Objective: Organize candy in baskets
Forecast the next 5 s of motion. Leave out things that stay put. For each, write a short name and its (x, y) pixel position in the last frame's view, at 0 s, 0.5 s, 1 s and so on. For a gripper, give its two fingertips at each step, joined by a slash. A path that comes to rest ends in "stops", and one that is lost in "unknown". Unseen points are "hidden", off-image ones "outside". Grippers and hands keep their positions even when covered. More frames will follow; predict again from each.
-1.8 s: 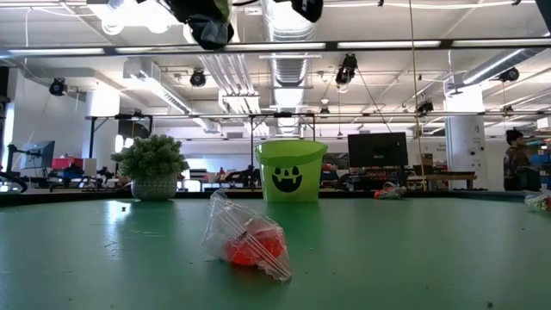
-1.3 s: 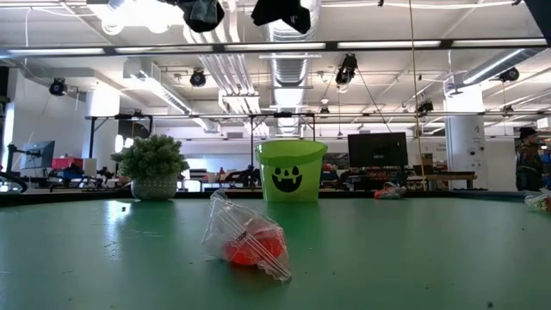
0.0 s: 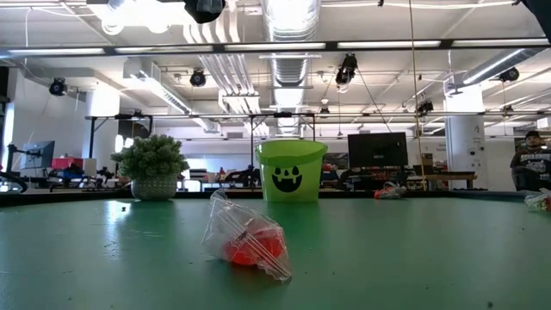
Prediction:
robot's left gripper: outside outside outside outside outside outside (226, 16)/(221, 7) (219, 21)/(212, 13) (214, 24)/(206, 16) stops

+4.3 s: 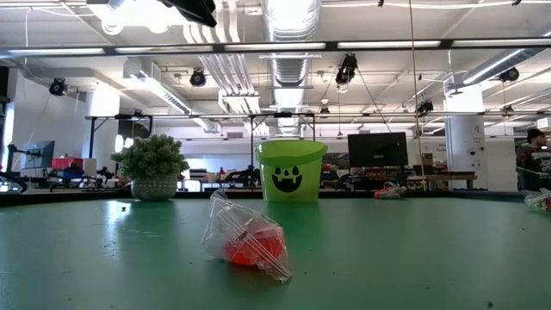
robot's left gripper: (214, 24)/(206, 16) (214, 23)/(206, 15) (212, 24)/(204, 16) (211, 21)/(202, 12) (209, 22)/(201, 13) (209, 22)/(200, 13) (204, 27)/(195, 19) (198, 32)/(189, 25) (186, 26)/(178, 20) (177, 12)/(169, 5) (179, 15)/(170, 8)
robot's right gripper: outside outside outside outside outside outside (388, 54)/(404, 56) (382, 96)/(393, 94) (439, 134)/(450, 128) (475, 136)/(495, 132) (523, 176)/(546, 170)

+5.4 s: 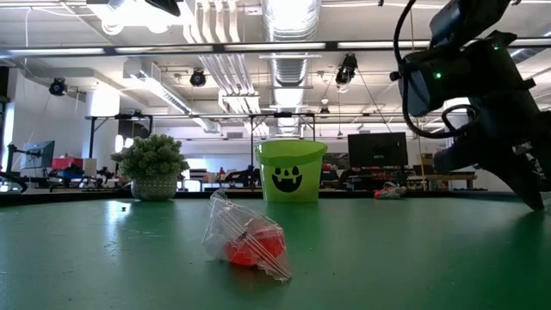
green candy in clear wrapper: (540, 201) (539, 191) (498, 126) (441, 28) hidden hidden hidden hidden hidden hidden hidden
robot's left gripper: (179, 15)/(171, 8) (179, 15)/(170, 8) (175, 21)/(167, 15) (174, 22)/(167, 15) (174, 23)/(166, 16) (174, 23)/(168, 15) (180, 44)/(178, 40) (186, 59)/(185, 55) (191, 64)/(192, 58) (246, 9)/outside outside
robot's right gripper: (546, 206)/outside (549, 207)/(549, 207) (493, 133)/(493, 133) (436, 3)/(436, 3) outside outside outside outside outside outside outside

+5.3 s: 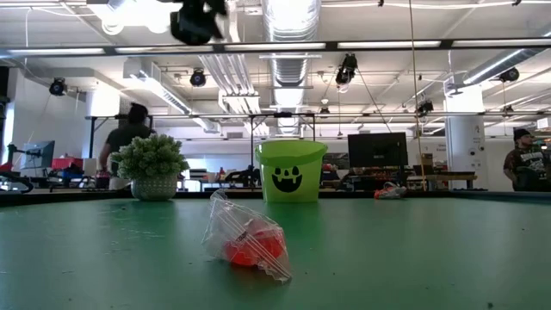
red candy in clear wrapper: (247, 239) (247, 239) (247, 239) (247, 239) (247, 239) (248, 234) (250, 225) (235, 222) (272, 226) (287, 228) (287, 228)
robot's left gripper: (226, 32)/(228, 12) (216, 77)/(226, 62) (197, 89)/(214, 71) (212, 110)/(246, 90) (218, 180)/(273, 158) (214, 214)/(269, 208) (258, 258)/(270, 258) (229, 186)/(229, 186) (263, 98)/(263, 98) (267, 63)/(273, 60) (261, 70)/(273, 49)

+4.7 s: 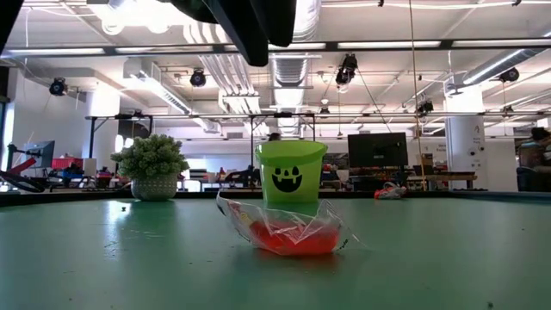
red candy in clear wrapper: (287, 228) (287, 228) (287, 228) (290, 190) (294, 142) (297, 113) hidden hidden hidden hidden hidden
robot's left gripper: (257, 61)/(273, 47) (285, 66)/(292, 42) (285, 156)/(289, 151) (277, 226)/(280, 231) (257, 246)/(257, 246) (275, 72)/(275, 72) (281, 6)/(281, 6) outside outside outside outside

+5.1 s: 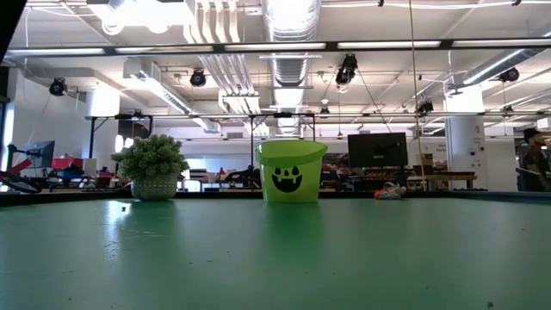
robot's left gripper: outside outside outside outside outside (314, 49)/(315, 48) (311, 78)/(314, 76) (306, 80)/(308, 78) (301, 83)/(303, 82) (294, 88)/(296, 86) (289, 91)/(290, 90)
robot's right gripper: outside outside outside outside outside outside outside (404, 13)/(411, 13) (368, 43)/(371, 43) (365, 106)/(366, 105) (380, 141)/(380, 141)

